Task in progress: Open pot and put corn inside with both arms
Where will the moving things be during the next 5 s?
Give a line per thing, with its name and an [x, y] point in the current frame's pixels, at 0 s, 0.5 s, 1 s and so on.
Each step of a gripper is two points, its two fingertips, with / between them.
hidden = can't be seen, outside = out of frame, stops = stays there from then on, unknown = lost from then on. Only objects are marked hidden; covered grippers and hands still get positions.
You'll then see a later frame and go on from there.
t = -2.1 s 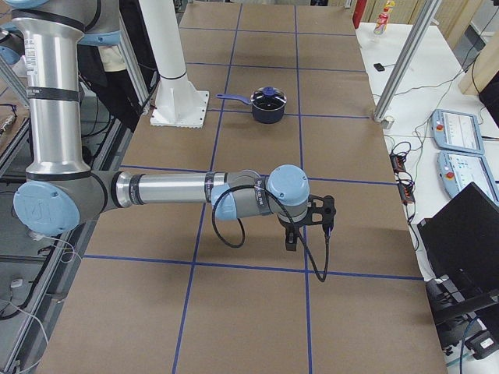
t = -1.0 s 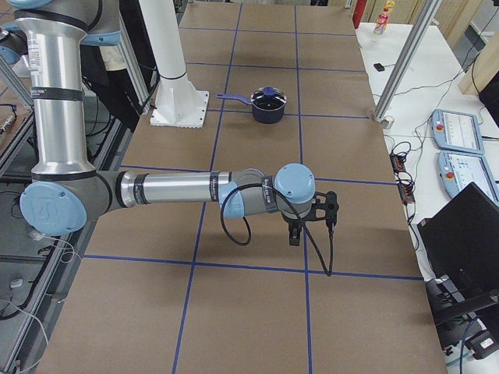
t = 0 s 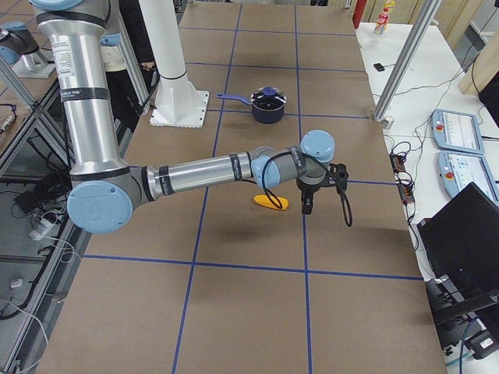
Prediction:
yellow corn cob: [271, 203] [271, 203] [271, 203] [271, 203] [271, 203] [272, 202] [272, 201] [273, 199] [276, 194] [281, 187] [283, 184]
robot's left gripper: outside [305, 1]/[307, 5] [297, 19]/[300, 22] [285, 34]/[289, 39] [274, 48]/[277, 54] [267, 56]/[270, 62] [266, 57]/[269, 63] [265, 58]/[269, 64] [266, 61]/[270, 67] [269, 70]/[273, 77] [273, 78]/[277, 87]
robot's right gripper: [305, 187]/[304, 211] [302, 180]/[300, 202] [290, 184]/[288, 205] [283, 183]/[280, 203] [277, 188]/[275, 207] [274, 196]/[272, 216] [274, 195]/[273, 213] [275, 196]/[275, 207] [276, 192]/[275, 200] [282, 183]/[282, 191] [286, 178]/[286, 187]

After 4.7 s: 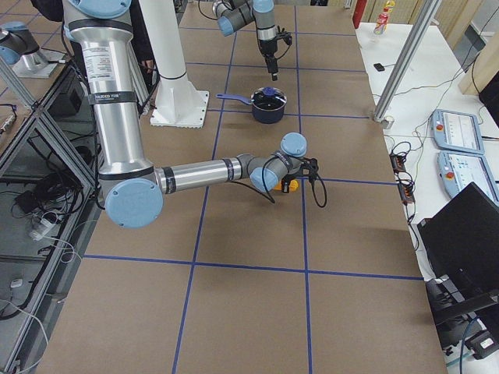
yellow corn cob: [282, 185] [284, 183] [285, 182] [286, 181] [286, 181] [288, 178] [292, 171] [296, 165] [293, 137] [287, 110] [276, 93]
glass lid with blue knob: [268, 96] [268, 96] [268, 96] [268, 96] [268, 96] [268, 95] [267, 91] [267, 87] [269, 77] [272, 66] [274, 56]
robot's left gripper: [270, 73]/[274, 81] [273, 79]/[277, 88] [272, 81]/[276, 90] [270, 86]/[273, 96] [270, 87]/[272, 97] [270, 89]/[272, 97] [270, 89]/[272, 97] [268, 82]/[269, 89] [271, 67]/[269, 73] [277, 57]/[275, 63] [280, 47]/[277, 52]
robot's right gripper: [285, 181]/[284, 189] [287, 178]/[286, 186] [287, 177]/[287, 185] [288, 177]/[287, 186] [288, 177]/[287, 186] [288, 177]/[288, 186] [288, 177]/[288, 185] [296, 164]/[295, 172] [302, 129]/[300, 136] [290, 107]/[287, 114] [280, 91]/[277, 97]

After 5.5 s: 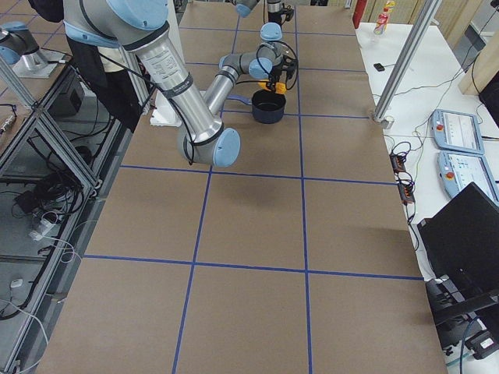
yellow corn cob: [272, 87] [272, 89] [272, 92] [272, 93] [270, 95] [267, 99] [268, 105] hidden hidden hidden [271, 105]
robot's left gripper: [278, 41]/[274, 46] [277, 42]/[274, 47] [277, 43]/[274, 48] [278, 45]/[274, 49] [279, 43]/[274, 49] [280, 41]/[275, 46] [282, 37]/[277, 42] [287, 24]/[283, 29] [293, 10]/[287, 15] [295, 4]/[289, 9] [295, 1]/[289, 6]
robot's right gripper: [277, 85]/[274, 91] [276, 89]/[273, 95] [276, 90]/[273, 96] [276, 91]/[273, 96] [275, 93]/[272, 99] [271, 96]/[268, 102] [276, 91]/[270, 105] [294, 105]/[291, 120] [306, 128]/[306, 146] [310, 159]/[311, 180] [305, 195]/[307, 218]

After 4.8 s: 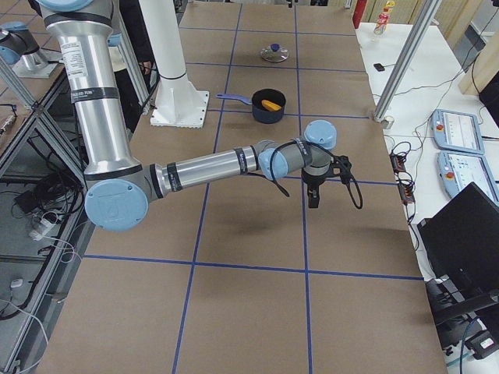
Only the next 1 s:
robot's right gripper: [309, 183]/[311, 206] [302, 204]/[302, 228] [301, 206]/[300, 231]

